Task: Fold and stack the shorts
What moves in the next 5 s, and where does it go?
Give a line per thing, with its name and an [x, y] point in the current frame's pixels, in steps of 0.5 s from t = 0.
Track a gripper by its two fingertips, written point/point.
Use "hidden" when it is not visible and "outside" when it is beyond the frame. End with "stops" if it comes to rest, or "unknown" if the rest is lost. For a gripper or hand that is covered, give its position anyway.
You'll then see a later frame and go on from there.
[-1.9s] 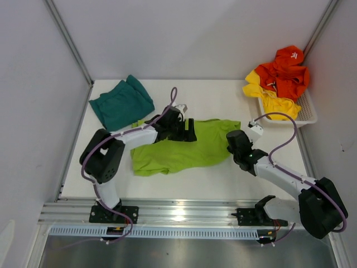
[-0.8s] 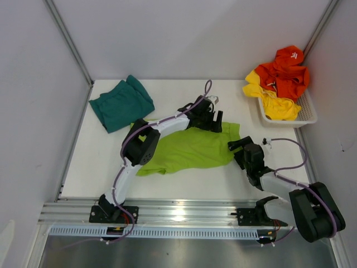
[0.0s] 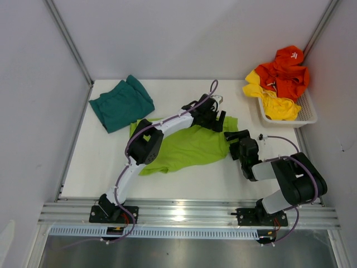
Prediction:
lime green shorts: [180, 145] [180, 145] [183, 147] [185, 148] [175, 151] [163, 155] [162, 156] [162, 158] [161, 160] [161, 161] [161, 165]
robot's left gripper: [209, 126]/[222, 131] [208, 126]/[221, 132] [195, 128]/[209, 132] [155, 145]/[170, 144] [137, 160]/[152, 156] [135, 170]/[148, 164] [136, 169]/[148, 163] [132, 171]/[143, 163] [119, 156]/[132, 144] [117, 155]/[131, 142] [121, 158]/[135, 146]
robot's right gripper: [225, 133]/[229, 145] [228, 141]/[230, 145] [232, 132]/[233, 133] [231, 128]/[232, 128] [208, 125]/[210, 125] [180, 131]/[181, 131] [158, 143]/[159, 142] [156, 154]/[157, 153] [156, 161]/[157, 161] [146, 193]/[155, 177] [149, 170]/[160, 156]

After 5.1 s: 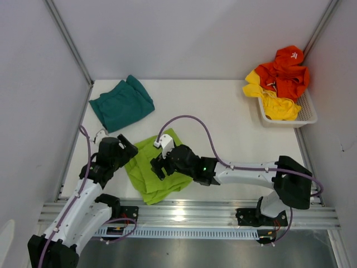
lime green shorts: [161, 165] [162, 166] [162, 166] [161, 164] [162, 167] [162, 167] [164, 166] [165, 166] [167, 165] [170, 163] [175, 156]
robot's left gripper: [123, 159]/[136, 148] [130, 168]/[141, 157] [137, 161]/[140, 157] [135, 150]/[135, 150] [136, 167]/[136, 167] [138, 175]/[142, 170] [139, 175]/[146, 169] [137, 176]/[147, 168] [137, 179]/[149, 168] [142, 173]/[153, 163] [151, 160]/[151, 160]
robot's right gripper: [152, 168]/[163, 156] [166, 148]/[177, 142] [165, 152]/[175, 146] [167, 152]/[177, 147] [168, 154]/[178, 150] [165, 151]/[176, 147] [169, 147]/[178, 145] [172, 146]/[181, 144] [172, 145]/[183, 143] [173, 144]/[184, 142] [180, 141]/[189, 141]

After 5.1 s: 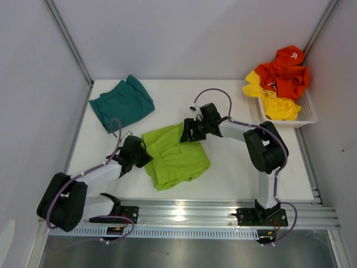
lime green shorts: [176, 156] [179, 158] [180, 159] [180, 159] [180, 159] [181, 159] [181, 159] [181, 157] [182, 150] [180, 143] [170, 115]
robot's left gripper: [152, 158]/[152, 158] [166, 130]/[166, 130] [171, 114]/[175, 113] [148, 151]/[164, 146] [144, 169]/[158, 162] [149, 170]/[162, 163] [155, 165]/[167, 158] [154, 162]/[166, 155] [157, 156]/[165, 151] [161, 147]/[161, 147] [153, 115]/[153, 115]
robot's right gripper: [180, 141]/[190, 141] [186, 159]/[196, 157] [182, 155]/[199, 151] [199, 144]/[213, 144] [201, 151]/[212, 154] [209, 151]/[222, 154] [208, 159]/[220, 163] [203, 158]/[213, 162] [202, 150]/[205, 151] [200, 145]/[200, 145] [182, 112]/[182, 112]

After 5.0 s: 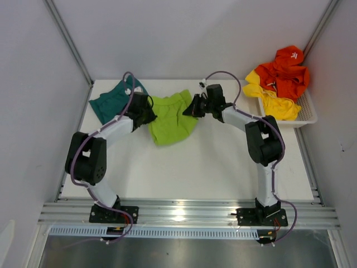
lime green shorts: [172, 117] [149, 97] [130, 90] [124, 99] [123, 101] stops
robot's left gripper: [154, 117]/[154, 117] [139, 90]/[139, 90] [110, 89]/[110, 89] [106, 96]/[106, 96] [103, 100]/[103, 99] [93, 115]/[105, 104] [95, 98]/[109, 87] [113, 96]/[126, 87] [116, 96]/[129, 88] stops
robot's right gripper: [184, 114]/[184, 114] [162, 90]/[162, 90] [146, 88]/[146, 88] [144, 89]/[144, 89] [143, 92]/[144, 93] [148, 81]/[154, 89] [145, 85]/[156, 91] [146, 97]/[155, 101] [143, 101]/[150, 104] [146, 107]/[146, 107] [144, 101]/[144, 101]

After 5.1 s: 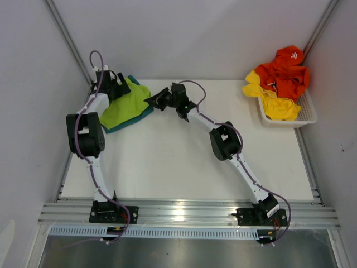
lime green shorts: [123, 103] [124, 104] [124, 104] [124, 104] [124, 104] [123, 105] [123, 107] [123, 106] [122, 105] [119, 101] [116, 96]
teal folded shorts: [121, 104] [121, 105] [121, 105] [121, 105] [121, 105] [121, 105] [120, 106] [120, 105] [120, 105] [119, 101] [117, 97]
robot's left gripper: [115, 96]/[129, 90] [115, 97]/[129, 90] [117, 85]/[130, 77] [133, 103]/[139, 93] [127, 93]/[135, 82] [117, 108]/[125, 96] [111, 106]/[119, 93] [114, 114]/[127, 101] [121, 138]/[137, 130] [115, 136]/[129, 127] [107, 123]/[120, 114]
robot's right gripper: [145, 102]/[145, 102] [152, 103]/[160, 113] [168, 85]/[178, 95] [179, 82]/[188, 91] [183, 89]/[194, 96] [188, 97]/[198, 103] [188, 102]/[199, 108] [196, 114]/[209, 118] [198, 121]/[211, 125] stops

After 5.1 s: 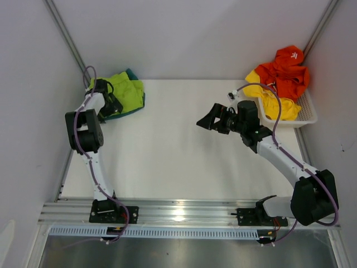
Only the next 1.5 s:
robot's left gripper: [106, 123]/[119, 113] [97, 124]/[112, 112] [114, 140]/[131, 133] [120, 147]/[135, 143]
robot's right gripper: [198, 123]/[210, 126] [201, 123]/[214, 125] [221, 139]/[236, 138] [228, 154]/[244, 155]

